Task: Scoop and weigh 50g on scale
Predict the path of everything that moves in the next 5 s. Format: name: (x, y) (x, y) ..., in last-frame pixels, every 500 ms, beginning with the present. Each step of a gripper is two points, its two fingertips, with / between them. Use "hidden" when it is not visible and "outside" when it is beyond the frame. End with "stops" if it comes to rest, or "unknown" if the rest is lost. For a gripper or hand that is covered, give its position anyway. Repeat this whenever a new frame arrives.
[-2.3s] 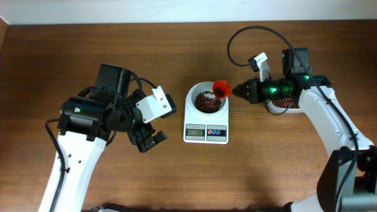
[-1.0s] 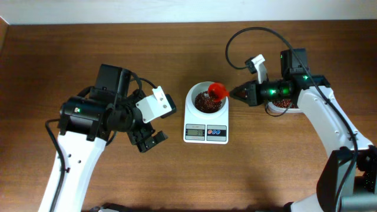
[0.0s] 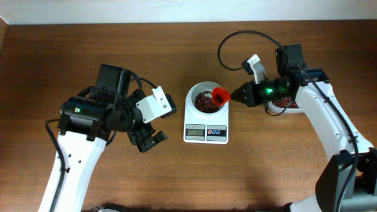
red scoop: (223, 96) (224, 96) (221, 97) (221, 95) (220, 93) (215, 95) (215, 94) (220, 90) (217, 93) (218, 89) (223, 87)
robot's right gripper: (231, 96)/(232, 96) (228, 96)/(229, 96) (230, 96)/(230, 96) (228, 94)/(228, 94) (228, 94)/(228, 94) (222, 96)/(222, 96) (220, 97)/(220, 97) (227, 88)/(227, 88) (221, 95)/(222, 95) (221, 93)/(221, 93) (229, 91)/(230, 90)

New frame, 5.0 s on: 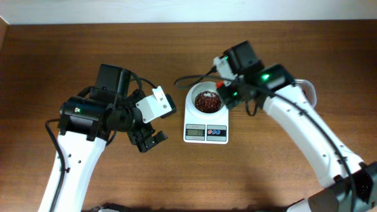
red scoop: (223, 87) (295, 78) (302, 94) (303, 97) (301, 100) (295, 99) (291, 100) (294, 101) (297, 98) (305, 95) (312, 91)
robot's right gripper: (229, 91)/(230, 90) (302, 82)/(303, 82) (300, 89)/(300, 89) (303, 94)/(303, 94) (300, 97)/(300, 96) (296, 97)/(296, 97) (294, 100)/(294, 100) (299, 103)/(300, 103) (304, 98)/(304, 98) (313, 98)/(313, 98) (323, 95)/(323, 95)

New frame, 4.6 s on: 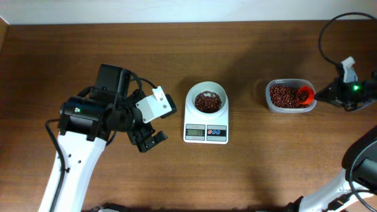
red scoop: (307, 95) (313, 90) (283, 89) (254, 87) (224, 86) (221, 90) (218, 90) (220, 88) (218, 88) (220, 90) (221, 91)
robot's right gripper: (316, 97)/(316, 97) (322, 94)/(322, 94) (315, 87)/(315, 87) (265, 83)/(265, 83) (237, 87)/(238, 87) (232, 90)/(232, 90) (227, 91)/(227, 90) (230, 88)/(230, 88) (227, 89)/(227, 89) stops

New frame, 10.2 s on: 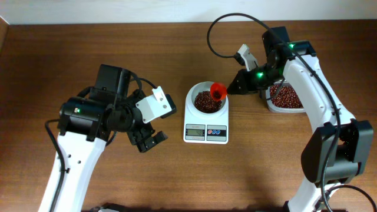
red scoop: (220, 91) (217, 91) (219, 92) (216, 91) (219, 92) (222, 92) (224, 90) (235, 87) (247, 85) (264, 85) (285, 88)
robot's right gripper: (228, 91)/(228, 91) (227, 91)/(227, 91) (226, 91)/(226, 91) (226, 91)/(226, 91) (226, 91)/(226, 91) (230, 91)/(230, 91) (229, 90)/(229, 90) (227, 90)/(227, 90) (244, 83)/(244, 83) (290, 91)/(290, 91) (308, 93)/(308, 93)

